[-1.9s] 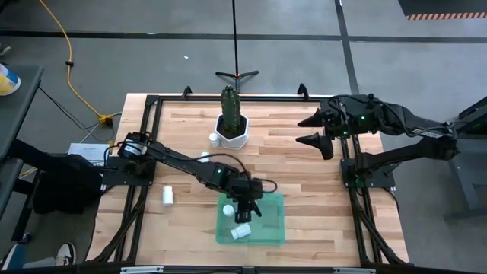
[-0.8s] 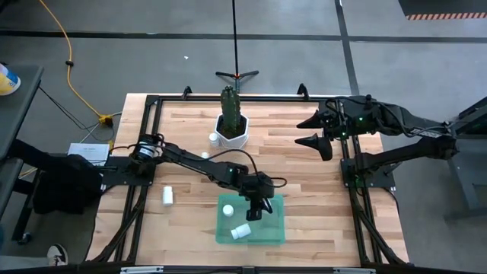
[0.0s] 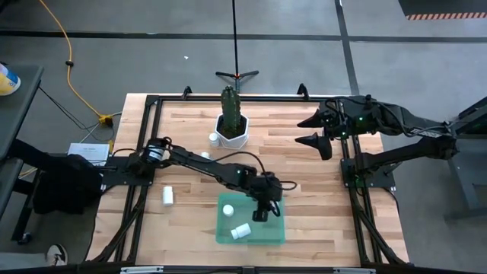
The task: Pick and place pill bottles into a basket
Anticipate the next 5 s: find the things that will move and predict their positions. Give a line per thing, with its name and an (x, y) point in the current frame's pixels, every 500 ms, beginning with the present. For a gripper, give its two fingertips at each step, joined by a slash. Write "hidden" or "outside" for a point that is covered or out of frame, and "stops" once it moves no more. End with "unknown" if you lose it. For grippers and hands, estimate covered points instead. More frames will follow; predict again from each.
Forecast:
robot's left gripper: (274, 199)/(273, 209) (273, 199)/(271, 209) (273, 199)/(271, 210) (275, 198)/(272, 211) (270, 182)/(269, 196) (237, 164)/(237, 177) (215, 146)/(219, 159) (178, 135)/(189, 144) (160, 167)/(174, 169) (163, 186)/(176, 187) (158, 189)/(171, 190)

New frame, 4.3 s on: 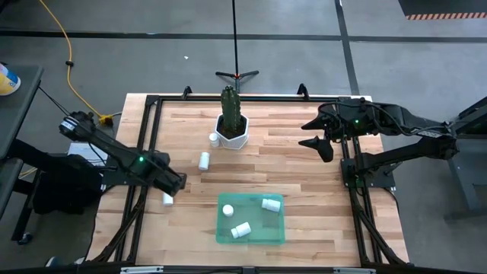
white pill bottle: (167, 196) (167, 196) (167, 196) (167, 196) (167, 196) (168, 196) (168, 196) (169, 196) (170, 196) (181, 195) (204, 189)
robot's left gripper: (159, 181)/(173, 182) (159, 188)/(172, 189) (158, 189)/(171, 190) (156, 199)/(174, 199) (156, 196)/(174, 196) (156, 196)/(174, 195) (159, 198)/(177, 197) (161, 200)/(176, 200) (163, 201)/(174, 201) (176, 199)/(183, 199) (200, 191)/(205, 193)

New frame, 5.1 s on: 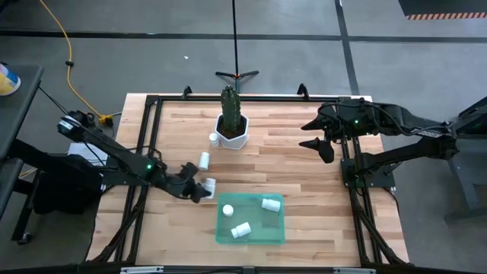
white pill bottle: (209, 188) (220, 179) (230, 171) (235, 166) (237, 163) (238, 161) (238, 161) (238, 161) (238, 161) (238, 162) (243, 167)
robot's left gripper: (206, 191)/(210, 194) (219, 186)/(219, 193) (228, 169)/(230, 177) (236, 162)/(238, 170) (238, 160)/(239, 168) (238, 160)/(240, 168) (238, 160)/(240, 168) (238, 160)/(240, 168) (238, 160)/(240, 168) (238, 159)/(240, 169) (235, 161)/(238, 175)
robot's right gripper: (298, 144)/(300, 130) (293, 148)/(294, 135) (263, 159)/(262, 146) (250, 168)/(248, 156) (247, 164)/(244, 152) (241, 162)/(239, 150) (238, 162)/(237, 150) (236, 163)/(235, 151) (236, 162)/(235, 156) (236, 163)/(235, 157) (238, 165)/(237, 159)

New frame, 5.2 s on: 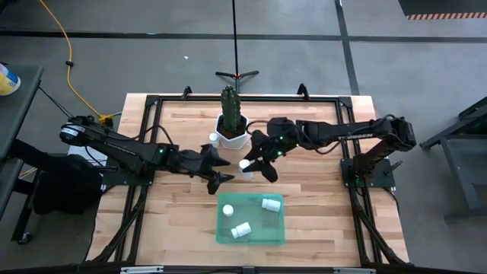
white pill bottle: (246, 169) (253, 185) (242, 196) (238, 202) (241, 202) (243, 203) (243, 206) (241, 206) stops
robot's left gripper: (230, 163)/(235, 177) (226, 160)/(232, 173) (221, 156)/(228, 169) (219, 155)/(226, 168) stops
robot's right gripper: (242, 170)/(241, 163) (248, 186)/(248, 179) (237, 201)/(238, 195) (232, 203)/(235, 197) (235, 201)/(239, 196) (238, 204)/(243, 199) (237, 206)/(241, 200) (236, 208)/(240, 202) (233, 208)/(236, 202) (234, 208)/(237, 202) (234, 213)/(239, 201)

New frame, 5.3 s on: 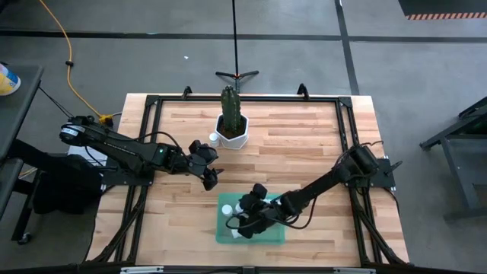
white pill bottle: hidden (204, 161) hidden (204, 161) (204, 161) (205, 161) (211, 161) (220, 161) (229, 164) (237, 171) (238, 169)
robot's left gripper: (218, 157)/(224, 170) (215, 156)/(222, 169) (195, 151)/(207, 158) (196, 155)/(211, 158) (195, 159)/(211, 163) (196, 161)/(211, 166) (202, 163)/(210, 166) (209, 167)/(216, 170) (229, 168)/(232, 173) (239, 169)/(238, 179) (241, 165)/(241, 176)
robot's right gripper: (233, 214)/(238, 201) (231, 194)/(237, 181) (248, 162)/(255, 148) (251, 160)/(258, 145) (254, 162)/(260, 147) (255, 164)/(260, 149) (256, 164)/(261, 149) (256, 164)/(261, 149) (257, 164)/(262, 150) (247, 174)/(249, 159) (244, 175)/(245, 160)

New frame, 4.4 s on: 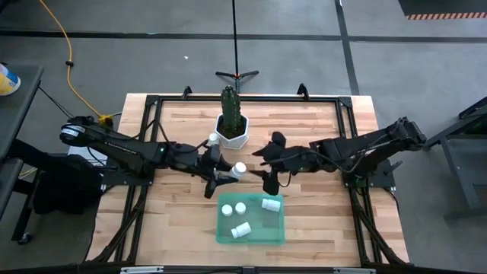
white pill bottle: (237, 171) (238, 169) (239, 167) (240, 167) (240, 168) (240, 169) (244, 172) (257, 185) (255, 201) (253, 209) (254, 206)
robot's left gripper: (238, 171)/(238, 180) (240, 166)/(240, 177) (242, 166)/(241, 177) (243, 165)/(242, 176) (243, 165)/(242, 176) (243, 163)/(242, 178) (235, 164)/(237, 180) (221, 163)/(226, 178) (214, 165)/(218, 180) (196, 160)/(201, 176) (192, 158)/(196, 174)
robot's right gripper: (249, 170)/(253, 155) (244, 177)/(245, 161) (241, 168)/(243, 154) (238, 172)/(239, 157) (239, 171)/(239, 163) (239, 172)/(238, 164) (242, 173)/(242, 165) (254, 188)/(255, 181) (250, 209)/(252, 202) (248, 210)/(252, 204) (250, 205)/(254, 199)

